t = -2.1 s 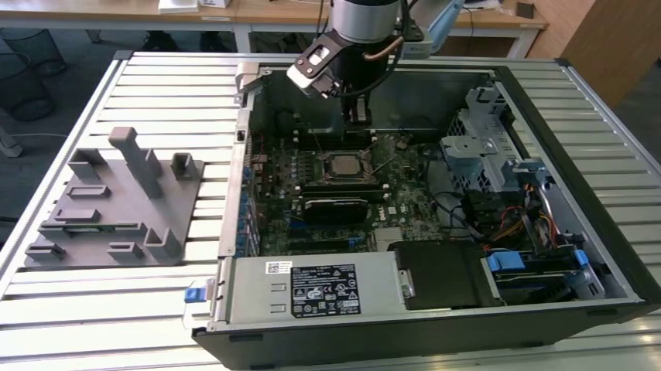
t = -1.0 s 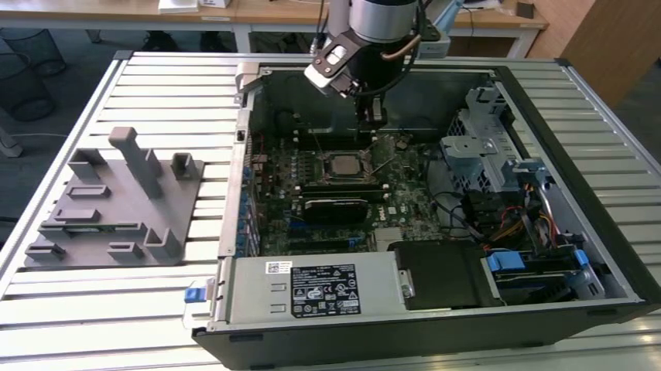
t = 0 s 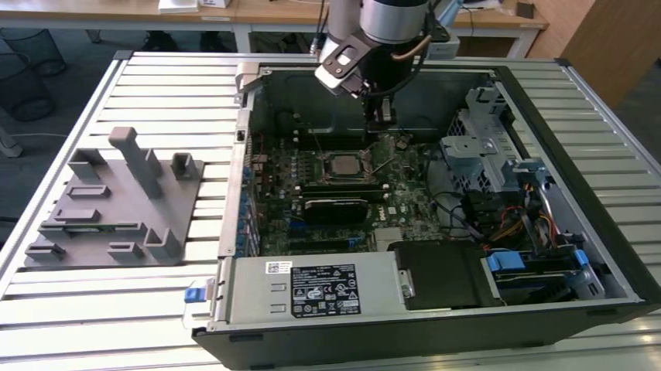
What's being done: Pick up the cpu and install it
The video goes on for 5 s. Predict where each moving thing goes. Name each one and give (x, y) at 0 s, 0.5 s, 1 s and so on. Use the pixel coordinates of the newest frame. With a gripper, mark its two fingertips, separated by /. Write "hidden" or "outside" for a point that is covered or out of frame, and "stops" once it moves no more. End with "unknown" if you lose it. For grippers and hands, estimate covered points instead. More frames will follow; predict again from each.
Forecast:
gripper: (369, 145)/(369, 145) (372, 145)/(372, 145) (373, 145)/(373, 145) (374, 145)/(374, 145) (376, 145)/(376, 144) (378, 145)/(378, 144) (380, 145)/(380, 144) (383, 145)/(383, 144) (388, 145)/(388, 144) (393, 143)/(393, 143) (396, 144)/(396, 144)

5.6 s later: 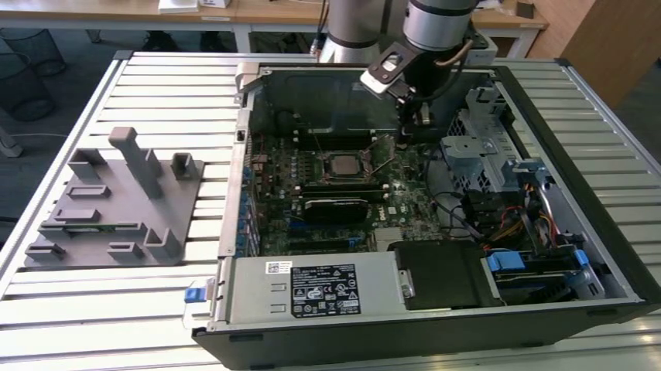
gripper: (401, 146)/(401, 146) (403, 148)/(403, 148) (402, 151)/(402, 151) (399, 152)/(399, 152) (395, 153)/(395, 153) (393, 155)/(393, 154) (392, 156)/(391, 156) (388, 156)/(388, 156) (384, 157)/(384, 156) (380, 157)/(380, 157) (376, 157)/(376, 157)

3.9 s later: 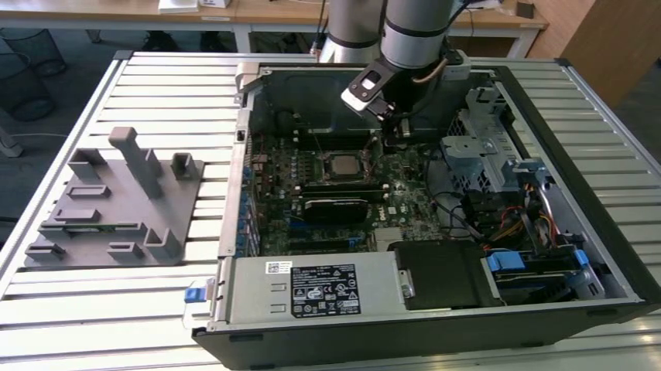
metal CPU socket lever: (376, 161) (374, 161) (371, 160) (369, 160) (367, 160) (364, 160) (362, 160) (360, 161) (358, 162) (355, 164) (352, 166)
gripper: (385, 157)/(385, 156) (381, 157)/(381, 157) (377, 157)/(377, 157) (373, 157)/(373, 157) (367, 158)/(367, 158) (362, 158)/(362, 158) (355, 159)/(355, 159) (353, 160)/(353, 160) (349, 161)/(349, 161) (344, 163)/(344, 162) (338, 164)/(338, 164)

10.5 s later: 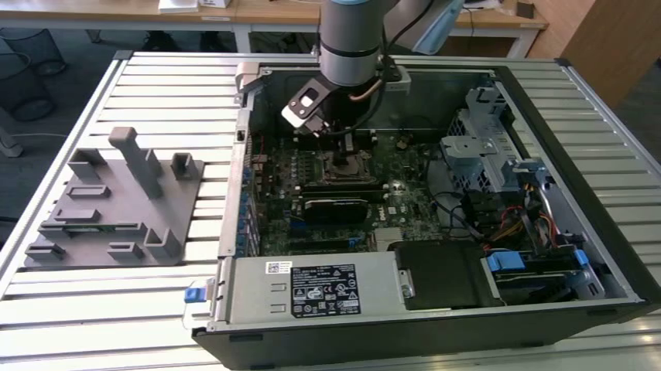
gripper: (339, 168)/(339, 168) (343, 168)/(343, 168) (346, 168)/(346, 168) (348, 168)/(347, 168) (348, 167)/(348, 166) (348, 166)/(348, 166) (348, 164)/(348, 164) (348, 162)/(348, 162) (349, 160)/(349, 160) (349, 157)/(349, 157) (349, 155)/(349, 154)

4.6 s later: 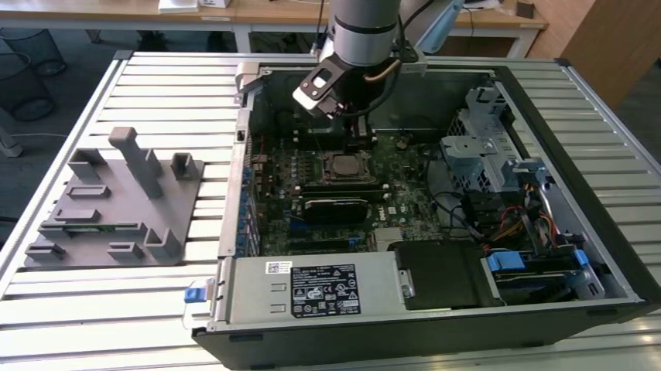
gripper: (349, 156)/(349, 156) (349, 154)/(349, 154) (350, 152)/(350, 152) (350, 149)/(350, 149) (350, 147)/(350, 147) (351, 145)/(350, 144) (351, 142)/(351, 142) (351, 140)/(351, 140) stops

